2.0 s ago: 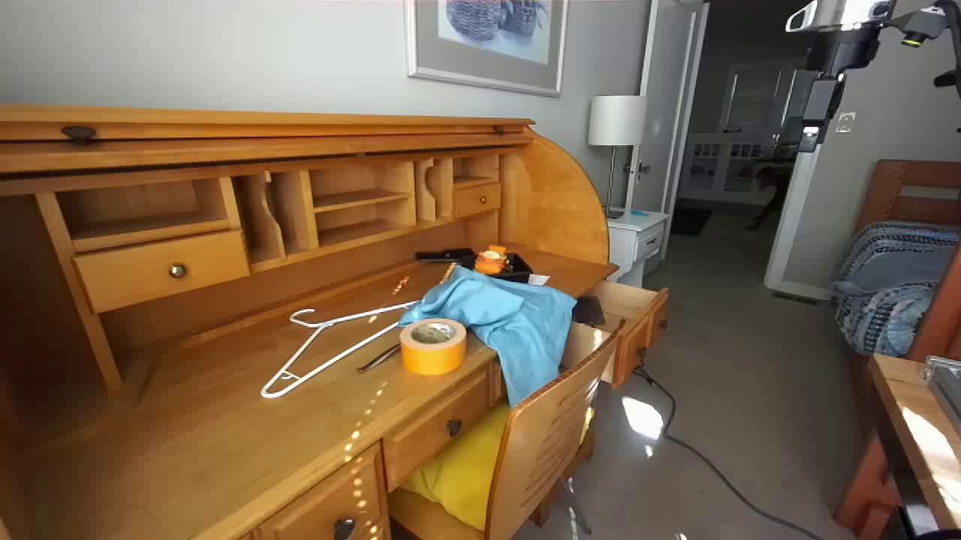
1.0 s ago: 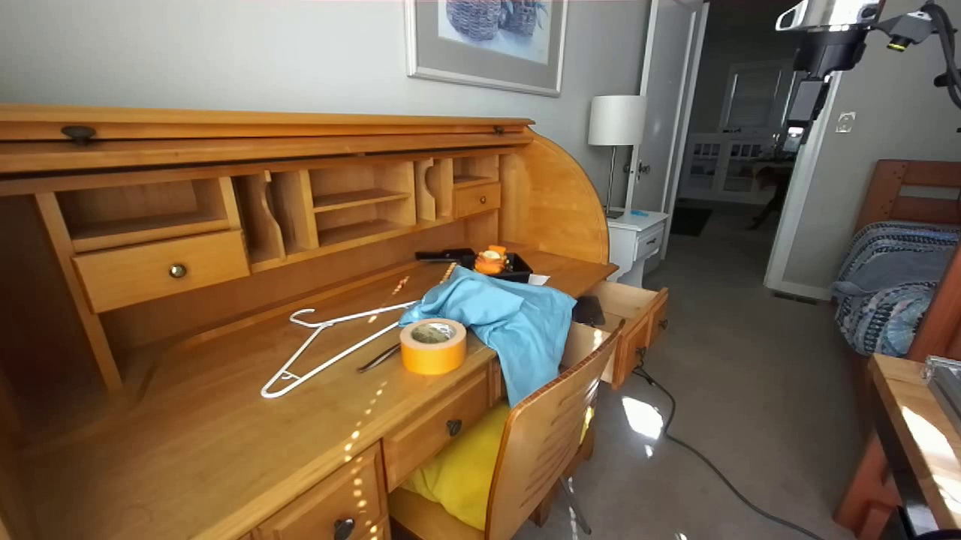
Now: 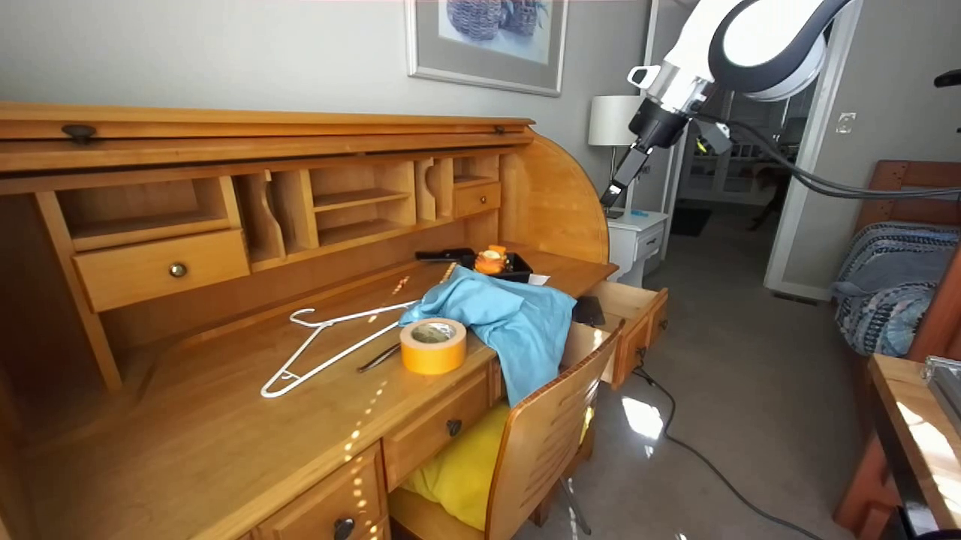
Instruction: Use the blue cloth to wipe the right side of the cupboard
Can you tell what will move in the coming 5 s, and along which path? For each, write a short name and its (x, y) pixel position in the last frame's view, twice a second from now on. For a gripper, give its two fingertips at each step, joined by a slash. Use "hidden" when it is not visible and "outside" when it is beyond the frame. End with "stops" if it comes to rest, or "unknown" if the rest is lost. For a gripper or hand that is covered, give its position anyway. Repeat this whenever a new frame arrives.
blue cloth: (506, 318) (506, 318) (506, 318) (506, 318) (506, 318) (506, 318) (506, 318) (506, 321) (503, 320) (495, 303) (487, 261)
gripper: (611, 192)/(605, 204) (583, 206)/(574, 220) (580, 205)/(572, 219) (520, 232)/(512, 247) (506, 262)/(498, 279) (502, 279)/(491, 293) (507, 299)/(495, 313) (491, 302)/(483, 310) (483, 301)/(482, 302) (469, 275)/(468, 276) (469, 217)/(468, 218)

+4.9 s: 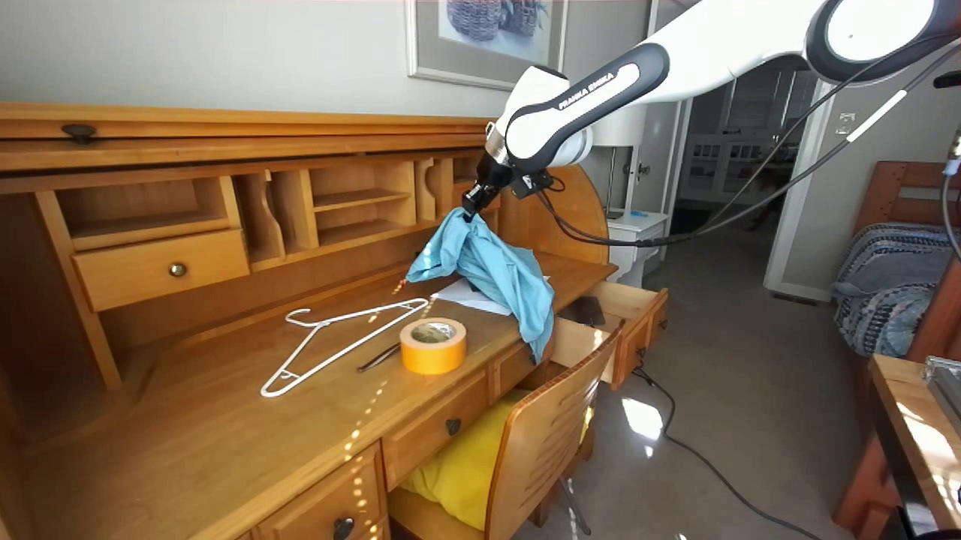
blue cloth: (490, 268) (472, 214) (480, 208) (491, 217) (513, 221) (541, 222) (570, 223) (581, 234) (590, 246) (599, 259) (601, 255)
gripper: (468, 222)/(467, 223) (472, 151)/(471, 152) (482, 150)/(481, 150) (490, 156)/(488, 157) (548, 156)/(547, 156) (586, 145)/(585, 146) (580, 159)/(579, 159) (614, 182)/(612, 182) (625, 212)/(623, 212) (614, 221)/(613, 222) (604, 214)/(602, 214)

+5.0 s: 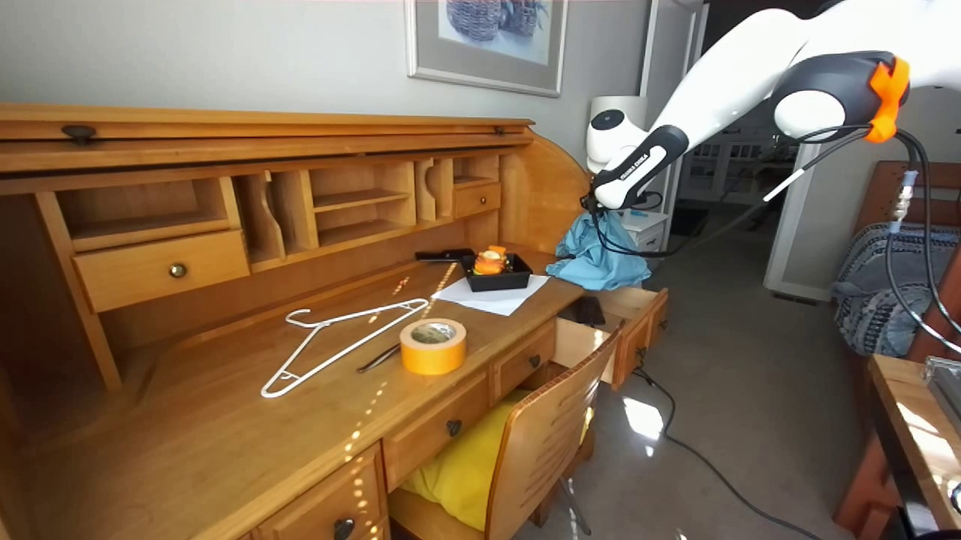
blue cloth: (601, 255) (602, 256) (610, 264) (615, 243) (604, 225) (611, 250) (617, 276) (617, 262) (609, 228) (595, 209) (596, 220)
gripper: (604, 214)/(602, 214) (612, 220)/(610, 221) (613, 220)/(612, 220) (599, 182)/(598, 182) (583, 163)/(582, 163) (607, 196)/(605, 196) (624, 239)/(623, 239) (611, 213)/(609, 213) (595, 176)/(594, 176) (573, 151)/(571, 151) (586, 163)/(585, 162)

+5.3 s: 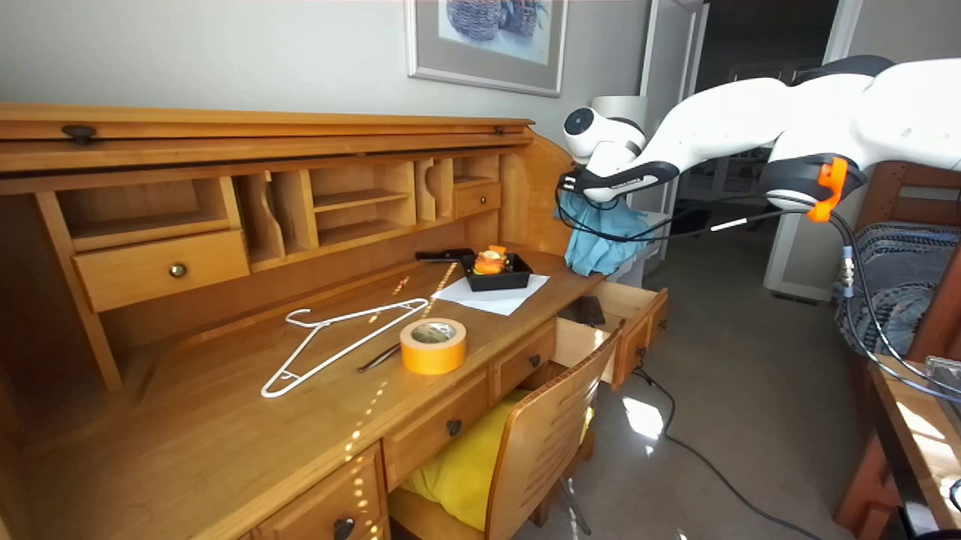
blue cloth: (605, 234) (605, 231) (605, 228) (598, 219) (551, 202) (516, 207) (509, 208) (509, 214) (511, 225) (512, 229) (503, 247)
gripper: (601, 182)/(599, 182) (615, 212)/(614, 212) (614, 210)/(612, 210) (586, 163)/(584, 163) (546, 146)/(544, 145) (518, 161)/(517, 161) (502, 164)/(501, 163) (511, 176)/(510, 176) (514, 191)/(513, 191) (516, 194)/(515, 194) (502, 217)/(501, 217)

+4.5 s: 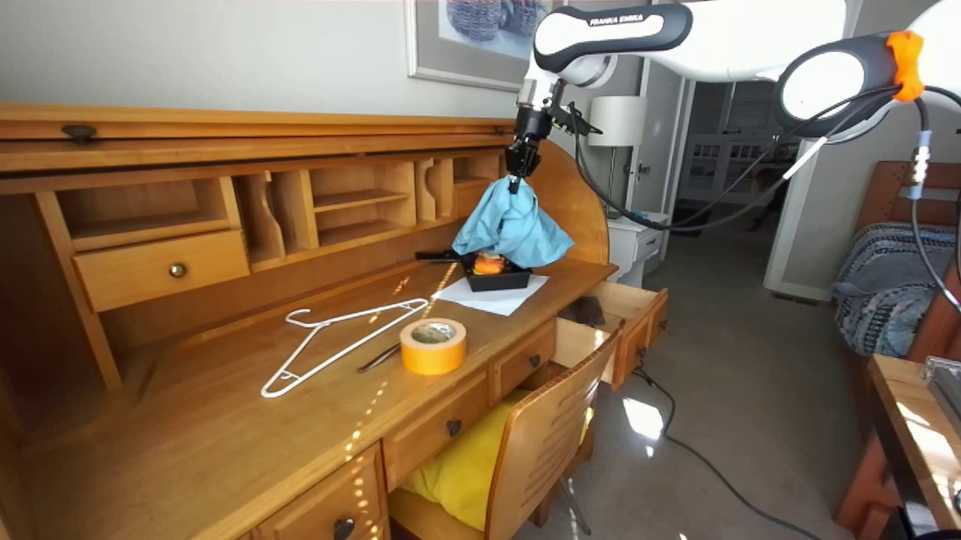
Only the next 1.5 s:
blue cloth: (512, 229) (502, 248) (492, 269) (481, 291)
gripper: (516, 194)/(515, 194) (499, 219)/(499, 219) (478, 248)/(477, 248) (485, 257)/(484, 255)

